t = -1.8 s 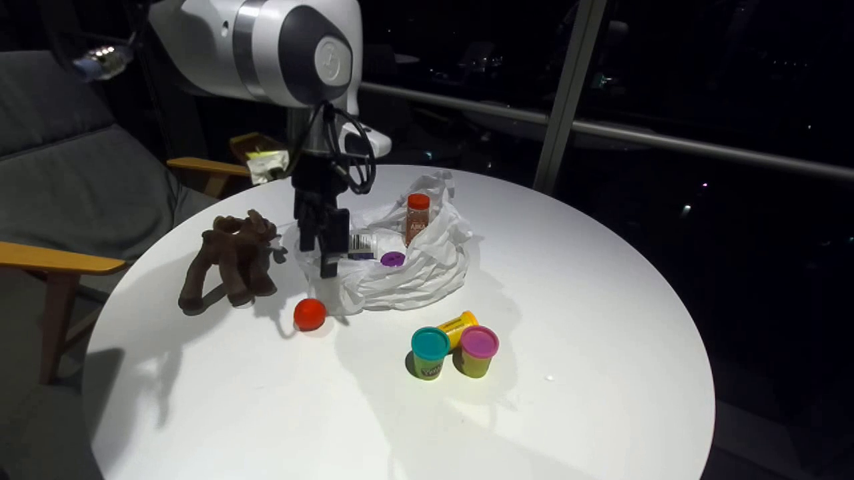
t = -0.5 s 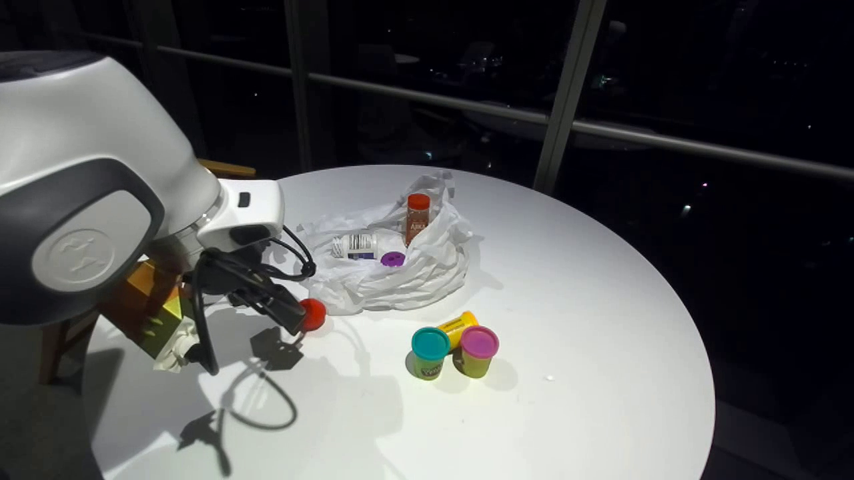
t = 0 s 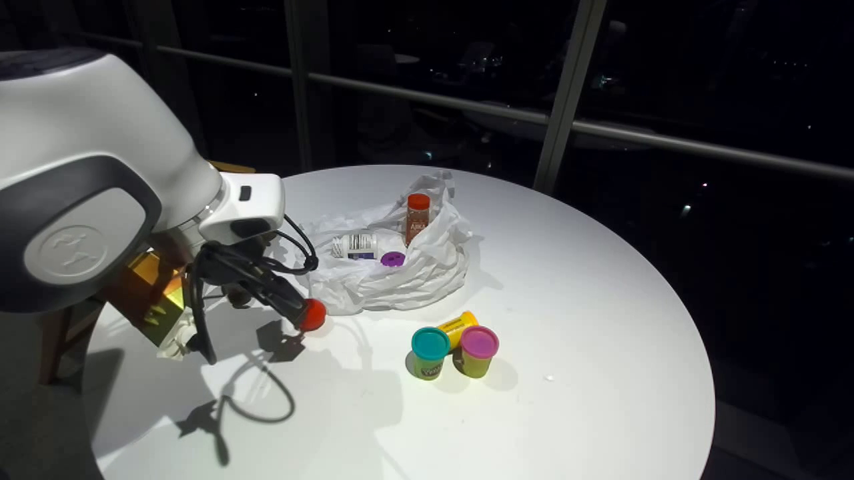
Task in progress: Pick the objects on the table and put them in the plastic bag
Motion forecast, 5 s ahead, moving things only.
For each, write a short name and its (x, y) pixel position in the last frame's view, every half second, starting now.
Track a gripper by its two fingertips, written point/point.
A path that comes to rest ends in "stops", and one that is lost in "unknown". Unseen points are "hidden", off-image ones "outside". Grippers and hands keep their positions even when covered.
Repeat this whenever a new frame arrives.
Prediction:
red ball: (310, 315) (310, 315) (308, 293) (307, 271) (306, 248) (342, 239) (374, 234) (396, 237) (390, 247) stops
gripper: (296, 318)/(255, 292) (304, 323)/(267, 299) (319, 324)/(292, 304) (327, 328)/(309, 315) (319, 263)/(304, 249) (349, 223)/(340, 209) (381, 244)/(374, 230) (394, 238)/(384, 219) (391, 239)/(376, 215) (379, 245)/(362, 222) (377, 304)/(351, 269)

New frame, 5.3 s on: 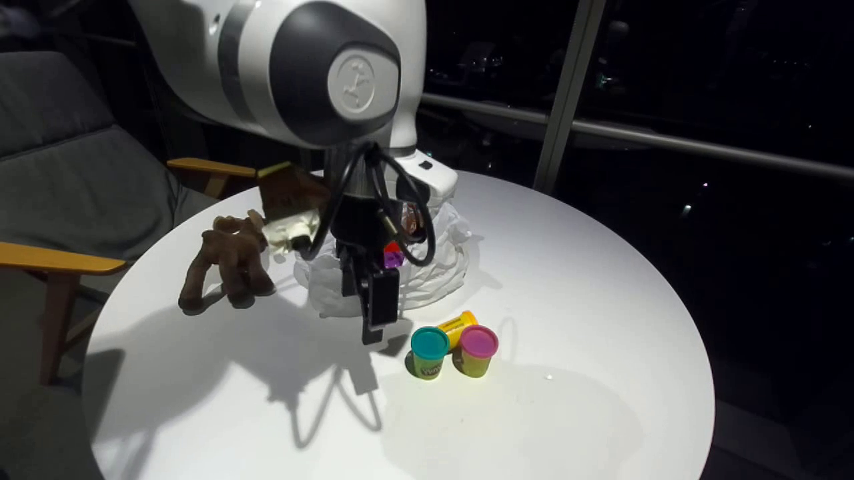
play-doh tub with teal lid: (428, 352) (428, 352) (430, 352) (430, 352) (433, 344) (413, 267) (374, 201) (359, 191) (380, 212) (401, 233) (407, 244)
gripper: (372, 341)/(350, 298) (386, 377)/(366, 333) (414, 372)/(395, 327) (435, 373)/(419, 332) (436, 366)/(426, 341) (434, 292)/(426, 271) (366, 198)/(360, 182) (360, 209)/(354, 196) (388, 238)/(382, 227) (406, 249)/(400, 238) (420, 253)/(409, 235)

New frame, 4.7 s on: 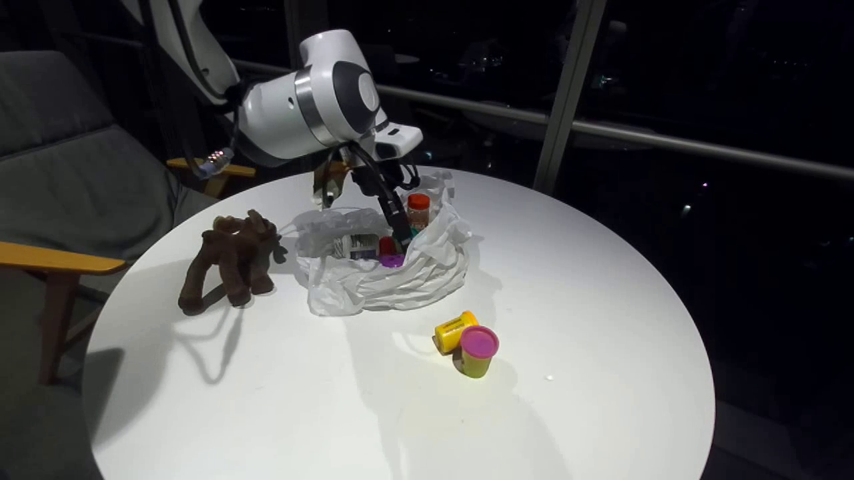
play-doh tub with pink lid: (478, 351) (478, 351) (478, 351) (478, 351) (478, 351) (478, 351) (478, 351) (479, 350) (484, 346) (461, 279) (425, 249)
gripper: (410, 252)/(404, 241) (423, 246)/(410, 226) (410, 215)/(395, 195) (406, 254)/(394, 227) (416, 339)/(423, 291) (436, 360)/(455, 310) (463, 355)/(486, 310) (464, 365)/(486, 322) (484, 363)/(498, 338) (476, 297)/(485, 271) (384, 208)/(387, 187)

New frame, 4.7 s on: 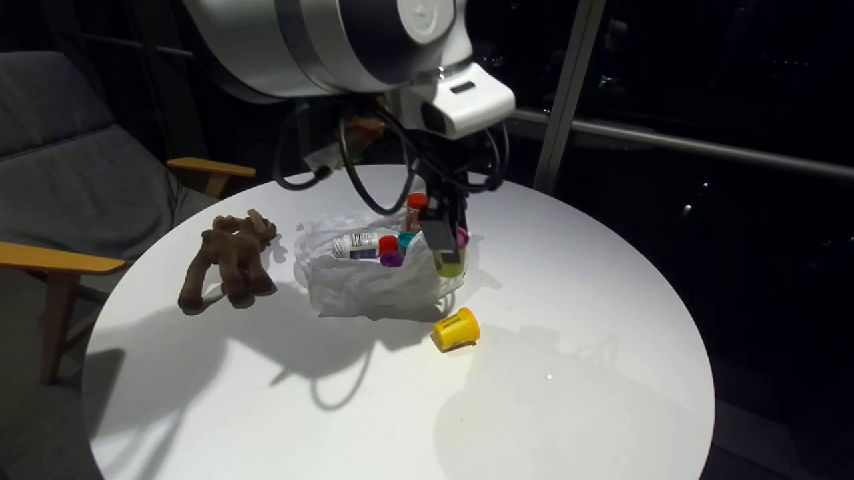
play-doh tub with pink lid: (450, 251) (413, 248) (375, 246) (350, 244) (363, 248) (369, 253) (370, 254) (370, 253) hidden hidden (370, 253)
gripper: (454, 262)/(460, 238) (353, 200)/(355, 180) (335, 228)/(336, 210) (353, 256)/(353, 239) (372, 257)/(371, 240) (369, 263)/(367, 237) (374, 231)/(373, 204) (410, 282)/(395, 251) (424, 348)/(404, 313) (463, 343)/(443, 308) (473, 339)/(463, 319)

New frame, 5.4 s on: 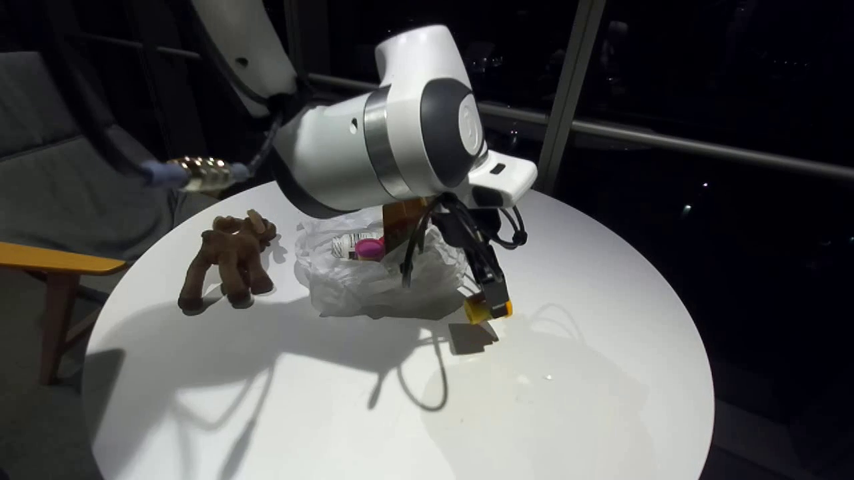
yellow play-doh tub: (488, 305) (422, 207) (349, 185) (358, 201) (368, 211) (378, 221) stops
gripper: (499, 316)/(489, 295) (429, 205)/(419, 189) (350, 184)/(344, 167) (369, 209)/(365, 192) (376, 214)/(370, 190) (392, 198)/(385, 168) (400, 145)/(387, 126) (389, 121)/(364, 106) (300, 160)/(271, 139) (192, 190)/(155, 170) (172, 238)/(128, 221)

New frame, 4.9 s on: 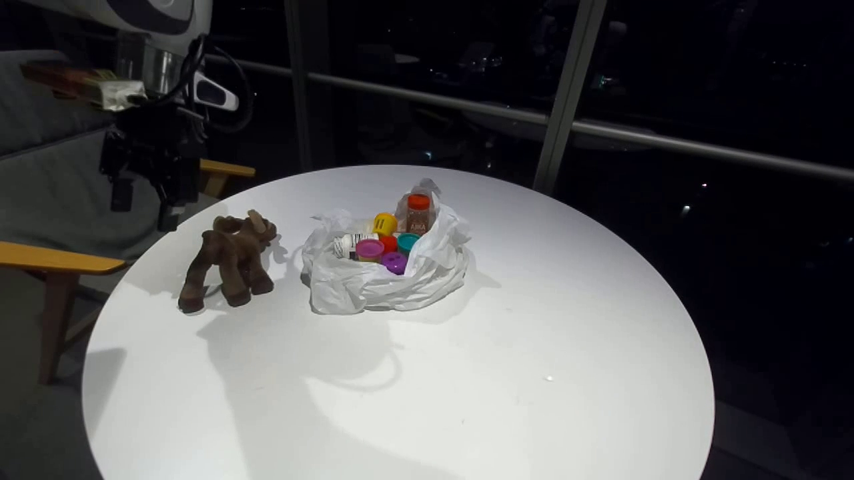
brown plush moose: (231, 259) (231, 259) (231, 259) (233, 257) (248, 247) (284, 223) (320, 199) (348, 195) (357, 220) stops
gripper: (168, 228)/(124, 210) (201, 240)/(158, 229) (236, 239)/(198, 237) (249, 249)/(226, 249) (257, 237)/(251, 237) (285, 166)/(280, 166) (330, 151)/(326, 150) (360, 192)/(357, 191) (368, 213)/(362, 209) (374, 168)/(361, 160) (383, 81)/(363, 72)

